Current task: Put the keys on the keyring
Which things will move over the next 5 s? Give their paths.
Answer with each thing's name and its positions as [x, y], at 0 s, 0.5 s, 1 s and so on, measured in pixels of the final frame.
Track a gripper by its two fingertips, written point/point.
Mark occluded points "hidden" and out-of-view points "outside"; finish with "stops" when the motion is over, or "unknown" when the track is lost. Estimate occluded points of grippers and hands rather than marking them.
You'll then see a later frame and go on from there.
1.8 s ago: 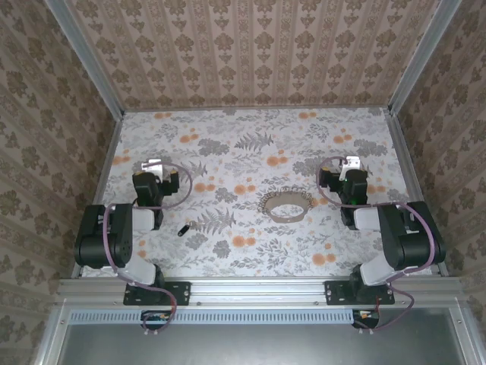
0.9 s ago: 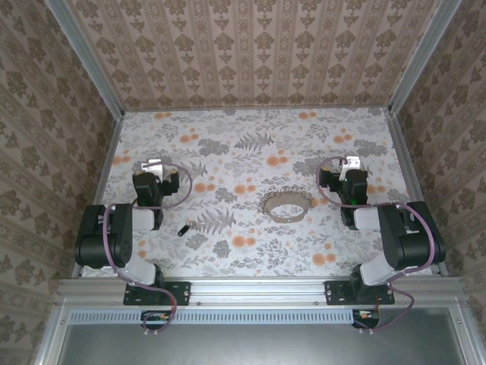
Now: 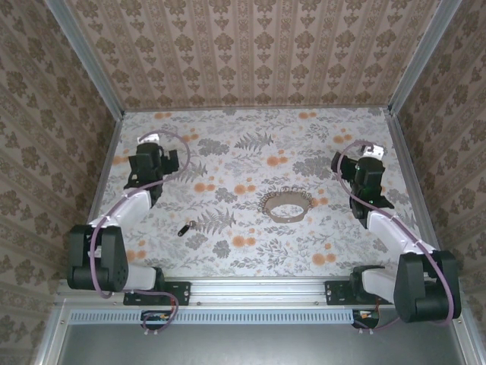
robot's left gripper: [141, 157]/[169, 153] [218, 167]/[241, 178] [271, 186]/[284, 200] [289, 204]/[295, 213] [302, 210]/[303, 212] [306, 214]/[306, 215] stops
robot's right gripper: [342, 154]/[368, 163] [337, 167]/[362, 177] [334, 179]/[356, 192] [327, 176]/[346, 190] stops

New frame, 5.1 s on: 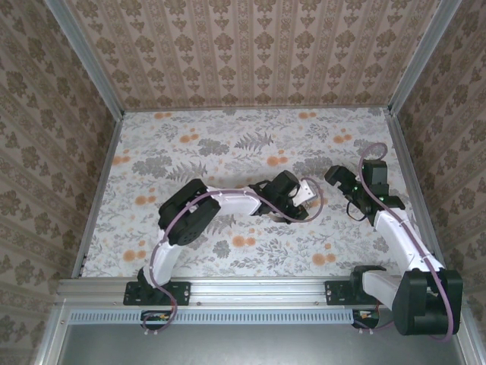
metal key holder plate with rings: [286, 205] [286, 205] [286, 205] [286, 205] [286, 205] [286, 205] [286, 205] [286, 205] [284, 203] [282, 201] [274, 191]
robot's left gripper: [304, 210]/[306, 214] [301, 195]/[306, 203] [304, 201]/[308, 210] [301, 204]/[306, 212] [301, 201]/[307, 208] [302, 201]/[308, 209] [305, 203]/[309, 209] [306, 204]/[308, 208] [307, 208]/[308, 210] [306, 208]/[306, 208] [299, 187]/[299, 187]

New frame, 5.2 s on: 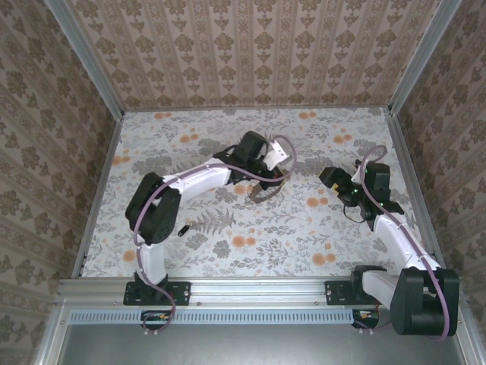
metal key holder plate with rings: [269, 185] [286, 182] [282, 181] [278, 180] [283, 180] [278, 178] [281, 177] [284, 176] [283, 176] stops
robot's left gripper: [286, 179]/[286, 179] [281, 165]/[281, 165] [283, 166]/[283, 166] [282, 161]/[282, 161] [281, 161]/[281, 161] stops
robot's right gripper: [321, 174]/[333, 186] [299, 173]/[304, 176] [293, 160]/[296, 161] [289, 155]/[291, 156] [286, 155]/[288, 155] [284, 156]/[286, 156] [283, 157]/[285, 157] [282, 161]/[283, 161] [283, 156]/[286, 156] [285, 150]/[288, 149] [284, 151]/[286, 150]

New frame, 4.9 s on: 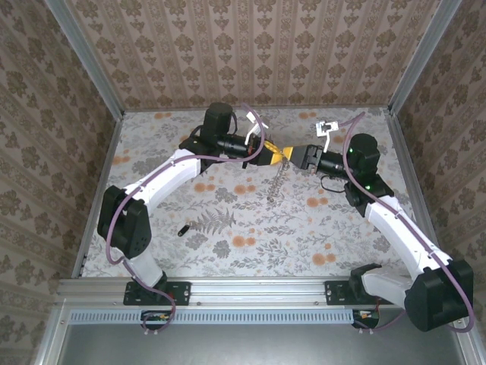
robot's left gripper: [282, 157]/[282, 157] [282, 158]/[282, 158] [282, 158]/[282, 158] [282, 158]/[282, 158] [279, 148]/[281, 155] [269, 136]/[271, 145] [271, 147]/[271, 151] [273, 150]/[273, 154] [278, 155]/[278, 157] [279, 156]/[279, 156] [275, 151]/[275, 153]
robot's right gripper: [284, 150]/[287, 149] [283, 154]/[286, 153] [282, 157]/[284, 156] [282, 158]/[283, 157] [282, 157]/[282, 157] [280, 159]/[280, 158] [280, 152]/[280, 152] [280, 150]/[280, 150] stops

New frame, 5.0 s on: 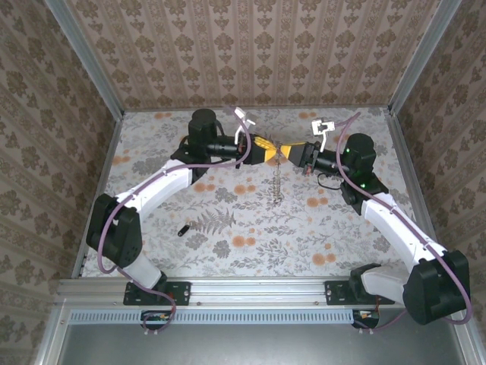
metal key holder plate with rings: [278, 173] [279, 163] [269, 142] [271, 136] [264, 132] [252, 124] [250, 128] [250, 125] [248, 132] [249, 135] [248, 143]
robot's left gripper: [275, 151]/[275, 153] [262, 133]/[263, 139] [248, 105]/[249, 109] [252, 95]/[250, 100] [252, 97]/[251, 102] [248, 97]/[247, 104] [248, 100]/[247, 105] [248, 100]/[248, 103] [247, 102]/[247, 102] [247, 112]/[247, 112] [246, 118]/[246, 118]
robot's right gripper: [282, 148]/[282, 147] [284, 141]/[285, 141] [277, 120]/[277, 119] [273, 101]/[273, 100] [264, 95]/[264, 95] [255, 99]/[255, 99] [253, 99]/[253, 99] [251, 100]/[251, 100] [250, 101]/[250, 100] [271, 96]/[273, 90] [254, 111]/[256, 108]

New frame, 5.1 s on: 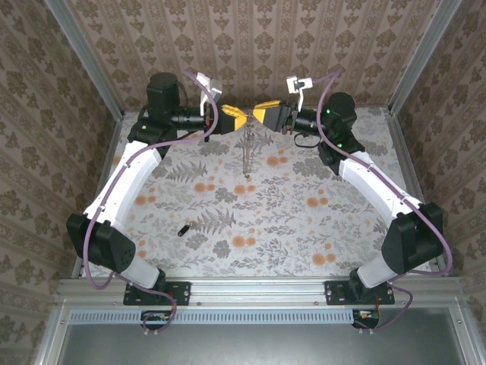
metal key holder plate with rings: [248, 145] [245, 148] [246, 146] [245, 144] [245, 133] [248, 120] [250, 113] [252, 118] [251, 114] [248, 116] [247, 120]
robot's left gripper: [246, 119]/[246, 119] [246, 118]/[246, 118] [246, 118]/[246, 118] [245, 118]/[245, 118] [237, 100]/[240, 108] [235, 87]/[237, 92] [238, 83]/[238, 86] [242, 85]/[242, 88] stops
robot's right gripper: [254, 111]/[256, 108] [254, 114]/[254, 111] [248, 117]/[249, 115] [246, 115]/[246, 115] [250, 105]/[250, 105] [254, 90]/[254, 89] [255, 81]/[255, 81] [254, 81]/[254, 81] [252, 81]/[252, 81] [251, 82]/[251, 82] [248, 84]/[248, 84]

